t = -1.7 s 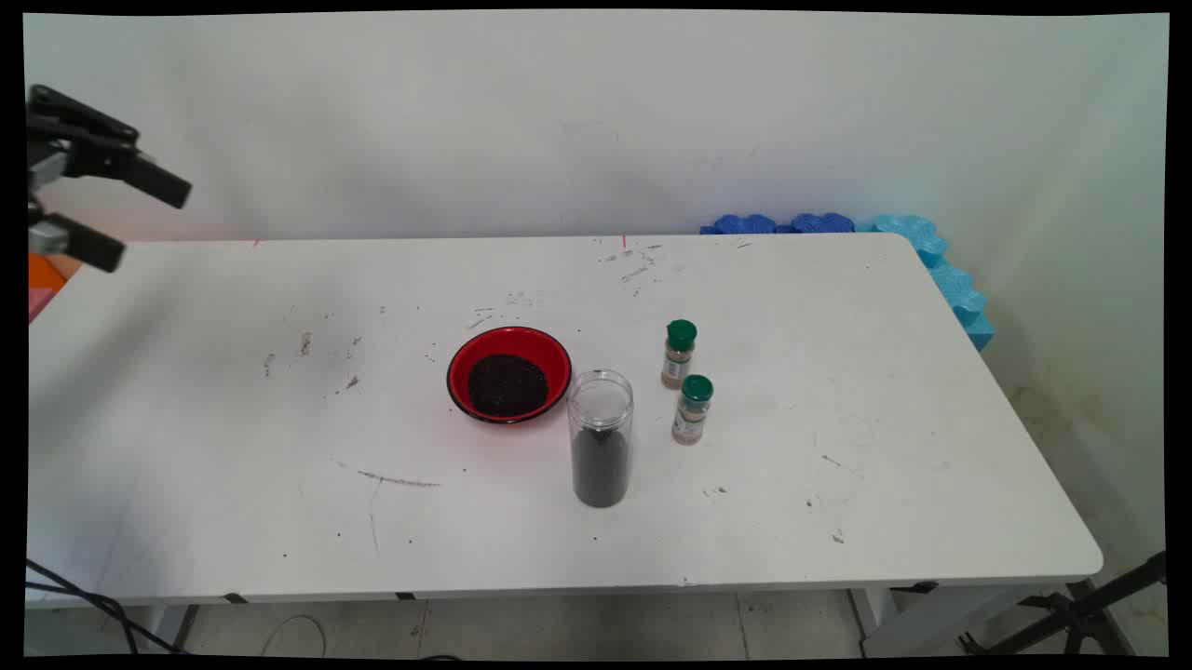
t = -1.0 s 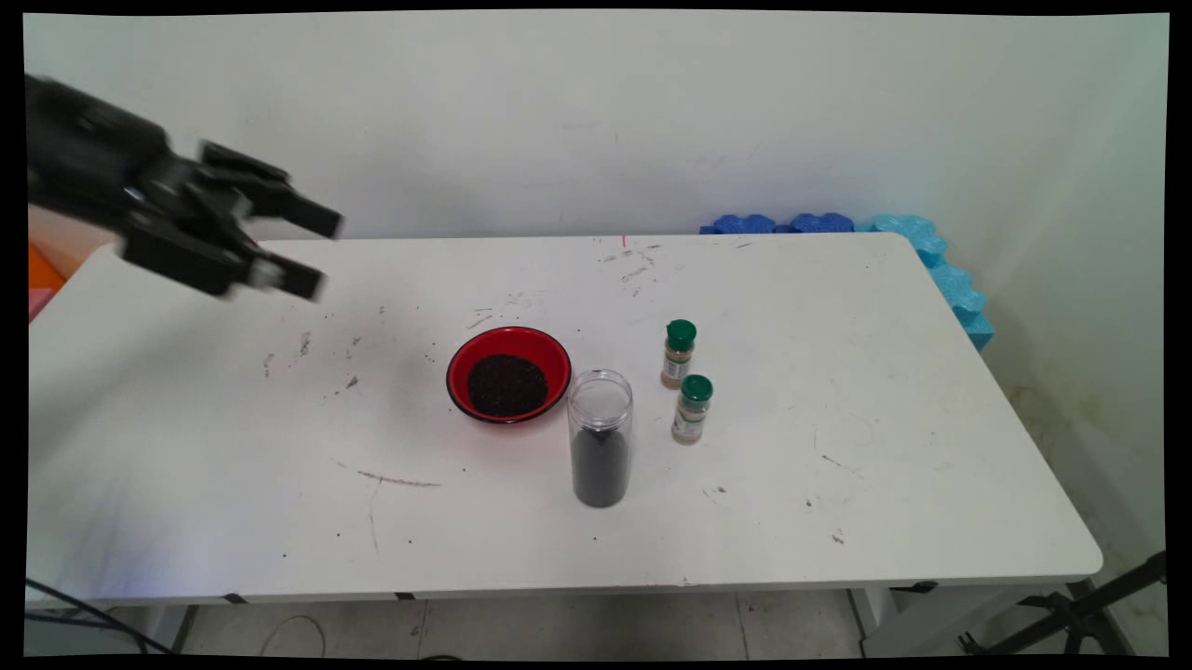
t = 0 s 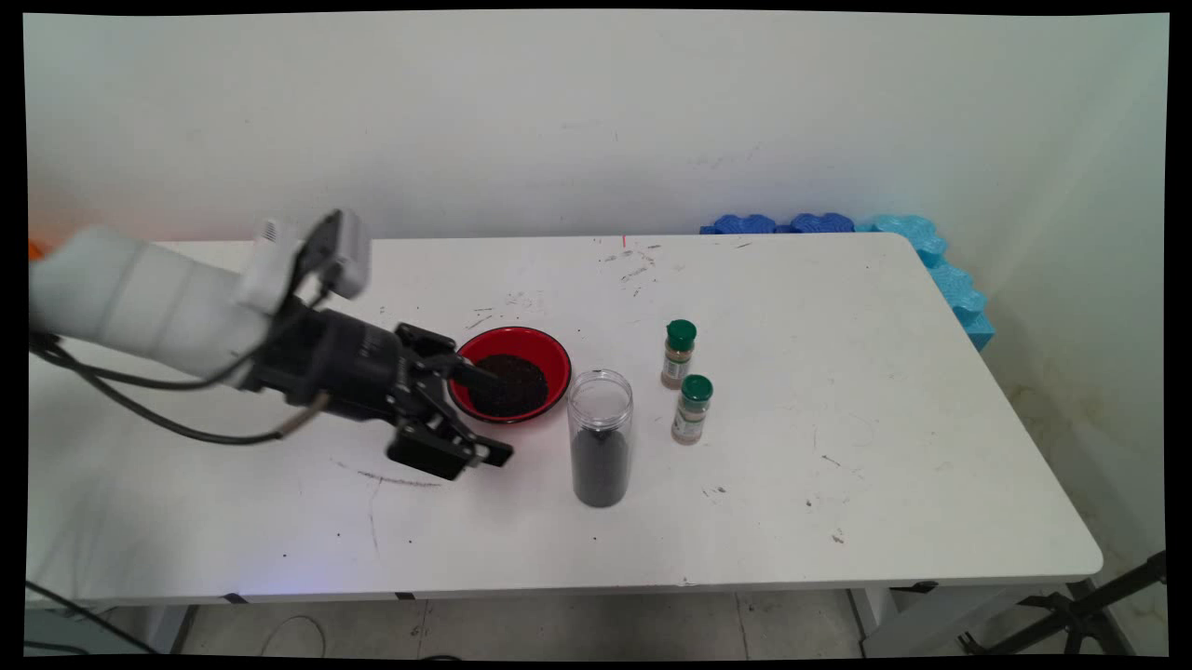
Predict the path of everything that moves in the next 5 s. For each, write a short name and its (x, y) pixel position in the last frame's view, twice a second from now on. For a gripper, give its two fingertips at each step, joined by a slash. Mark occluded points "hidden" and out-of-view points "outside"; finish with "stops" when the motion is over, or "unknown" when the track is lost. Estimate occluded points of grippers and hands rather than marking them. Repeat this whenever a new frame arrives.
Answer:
clear plastic jar with dark grains: (602, 437) (602, 437) (602, 437) (602, 437) (602, 434) (600, 425) (588, 404) (568, 370) (547, 352) (526, 333) (515, 337)
black two-finger gripper: (499, 383)/(510, 456) (523, 388)/(540, 457) (547, 392)/(569, 459) (571, 396)/(597, 460) (588, 396)/(609, 453) (595, 393)/(611, 440) (585, 378)/(595, 418) (566, 360)/(572, 381) (548, 337)/(552, 352) (531, 314)/(533, 322) (517, 319)/(524, 316)

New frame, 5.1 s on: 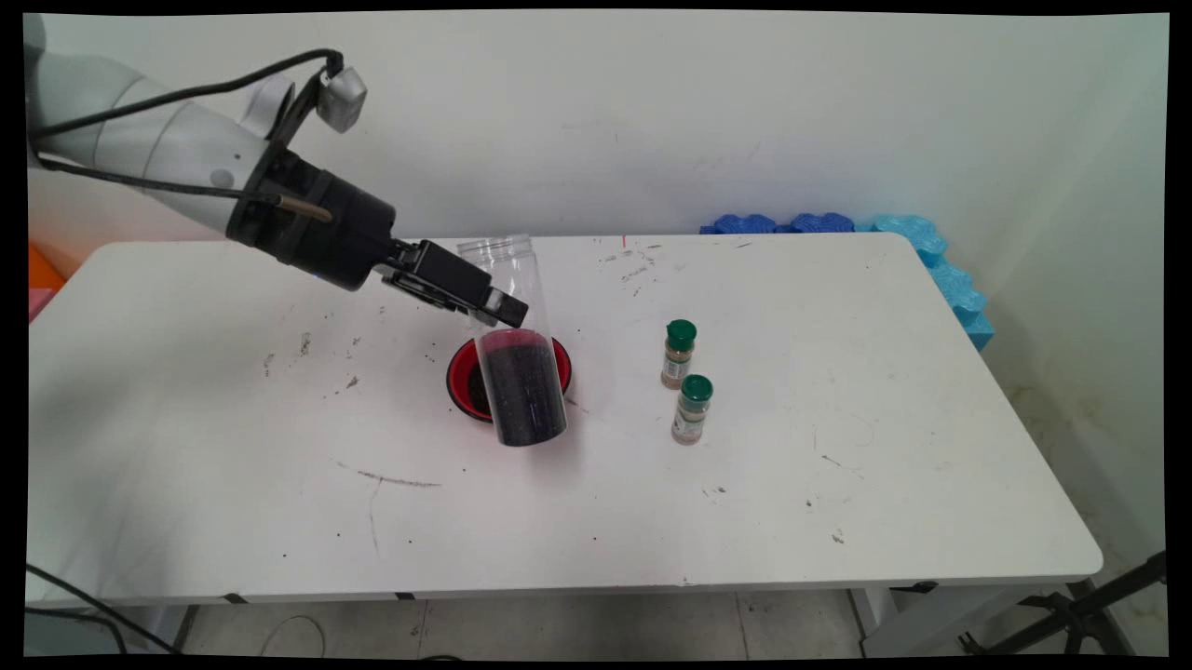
clear plastic jar with dark grains: (514, 339) (521, 352) (528, 364) (536, 369) (543, 362) (548, 348) (551, 338) (556, 328) (561, 316) (565, 301) (568, 288)
black two-finger gripper: (516, 320)/(523, 316) (507, 339)/(526, 321) (499, 357)/(530, 326) (499, 365)/(536, 323) (497, 365)/(540, 314) (495, 360)/(541, 301) (496, 358)/(540, 294) (501, 354)/(542, 289) (510, 345)/(545, 279) (518, 332)/(547, 265) (525, 320)/(549, 253)

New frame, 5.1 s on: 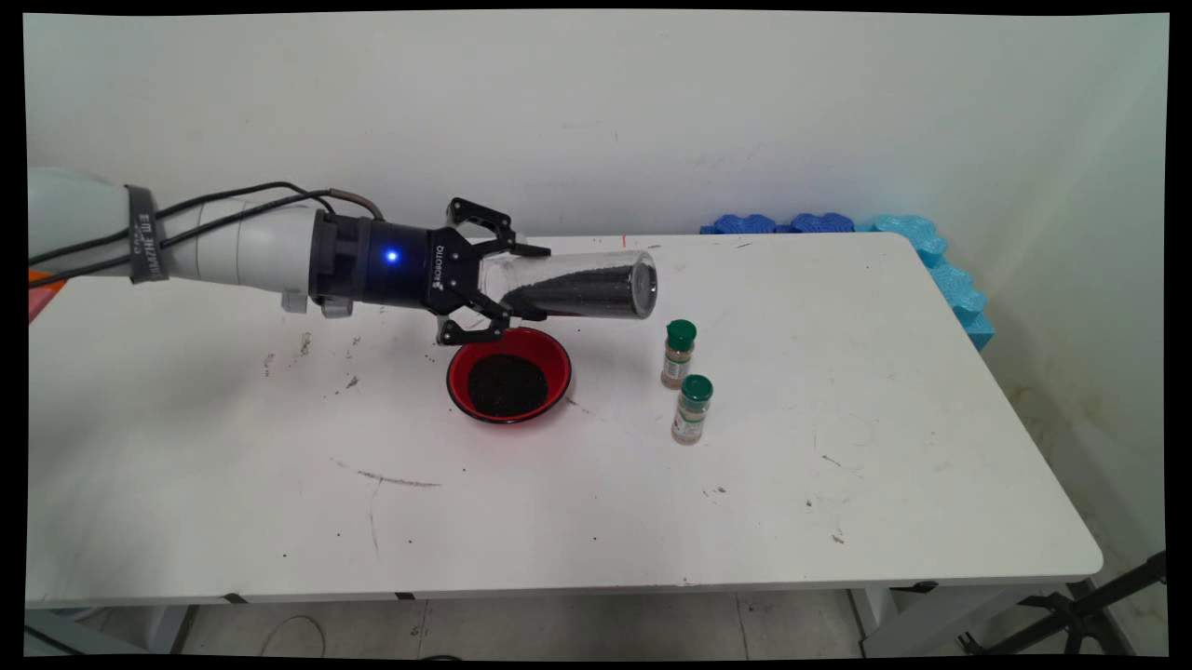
black two-finger gripper: (525, 318)/(549, 251) (529, 312)/(551, 247) (533, 307)/(553, 244) (534, 302)/(555, 240) (533, 305)/(553, 242) (522, 321)/(548, 259) (522, 310)/(551, 255) (524, 296)/(555, 249) (527, 275)/(555, 239) (546, 256)/(560, 245) (559, 258)/(565, 262)

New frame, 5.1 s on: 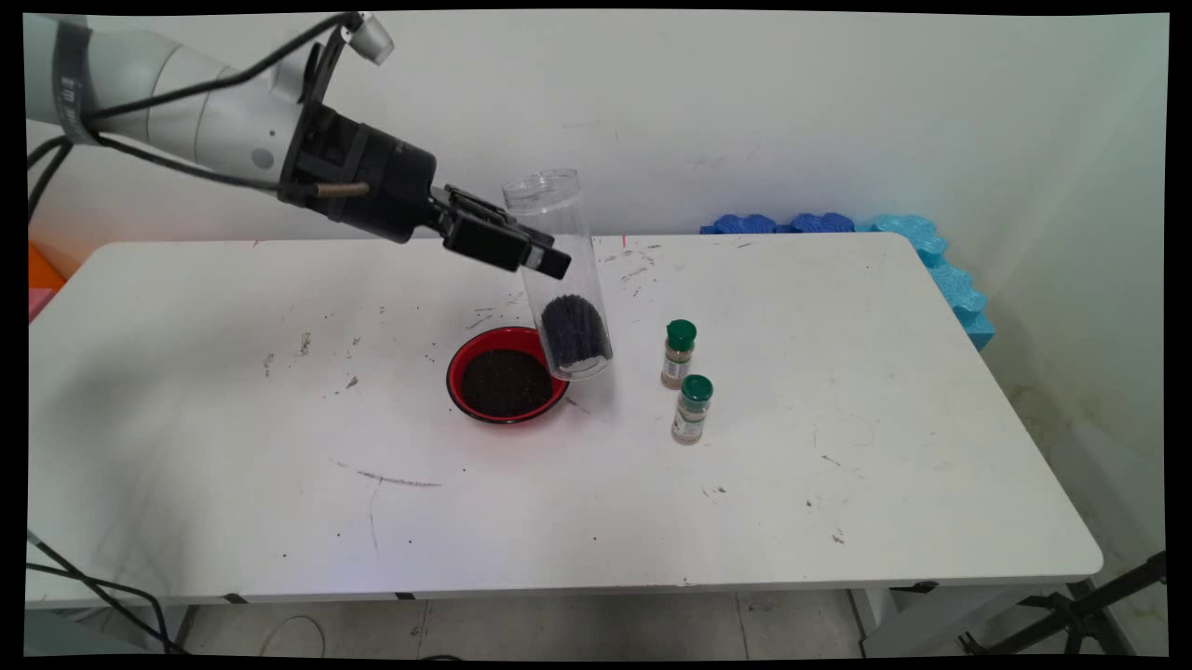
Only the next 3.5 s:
clear plastic jar with dark grains: (559, 274) (566, 298) (576, 318) (585, 355) (589, 386) (592, 415) (592, 426) (591, 431)
black two-finger gripper: (563, 259)/(566, 266) (564, 266)/(571, 303) (573, 289)/(582, 333) (581, 325)/(592, 373) (586, 355)/(597, 405) (590, 382)/(601, 435) (590, 395)/(603, 445) (589, 400)/(602, 450)

